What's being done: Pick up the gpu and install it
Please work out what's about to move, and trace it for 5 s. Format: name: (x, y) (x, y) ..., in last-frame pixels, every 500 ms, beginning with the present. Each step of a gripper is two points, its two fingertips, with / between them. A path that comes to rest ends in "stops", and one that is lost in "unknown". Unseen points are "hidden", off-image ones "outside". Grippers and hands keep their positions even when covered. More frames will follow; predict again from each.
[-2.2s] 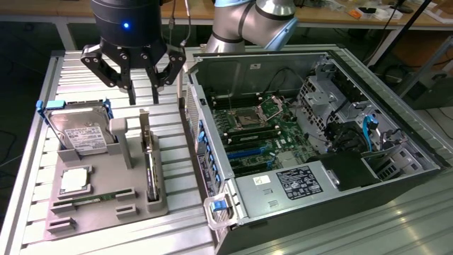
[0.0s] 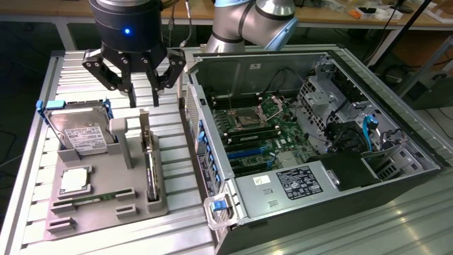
black two-finger gripper: (133, 107)/(156, 106) (133, 108)/(156, 107) (133, 109)/(156, 108) (134, 111)/(156, 110) (134, 113)/(157, 112) (134, 115)/(157, 113) (134, 116)/(157, 115) (135, 117)/(157, 117) (135, 121)/(158, 119) (136, 125)/(158, 124) (137, 131)/(159, 129)

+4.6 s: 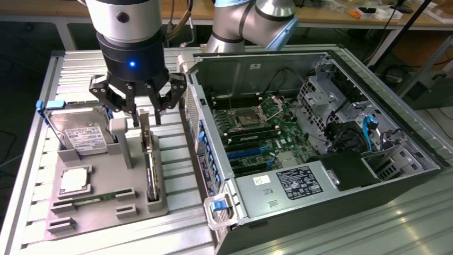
black two-finger gripper: (136, 126)/(159, 125) (137, 132)/(159, 130) (137, 135)/(159, 133) (138, 136)/(159, 134) (138, 137)/(159, 135) (138, 138)/(159, 136) (138, 139)/(159, 137) (139, 140)/(160, 137) (139, 141)/(160, 139) stops

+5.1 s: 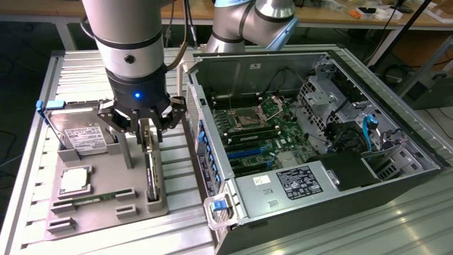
black two-finger gripper: (139, 144)/(160, 142) (139, 145)/(160, 142) (139, 145)/(161, 143) (140, 146)/(161, 144) (140, 147)/(161, 145) (140, 148)/(161, 147) (140, 150)/(161, 148) (140, 152)/(161, 150) stops

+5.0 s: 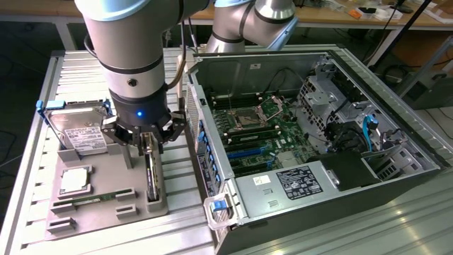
black two-finger gripper: (141, 155)/(161, 153) (141, 155)/(161, 153) (141, 156)/(161, 154) (141, 158)/(161, 156) (140, 163)/(161, 161) (139, 166)/(160, 164) (139, 169)/(159, 167) stops

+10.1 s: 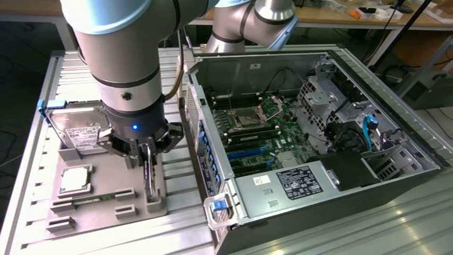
graphics card: (147, 152) (147, 151) (146, 149) (146, 147) (145, 146) (145, 144) (144, 142) (144, 141) (144, 139) stops
black two-finger gripper: (141, 166)/(155, 164) (140, 164)/(155, 162) (140, 162)/(155, 160) (140, 160)/(154, 159) (140, 159)/(154, 157) (139, 157)/(154, 155) (139, 155)/(154, 154) (138, 153)/(153, 152) (138, 151)/(153, 150) stops

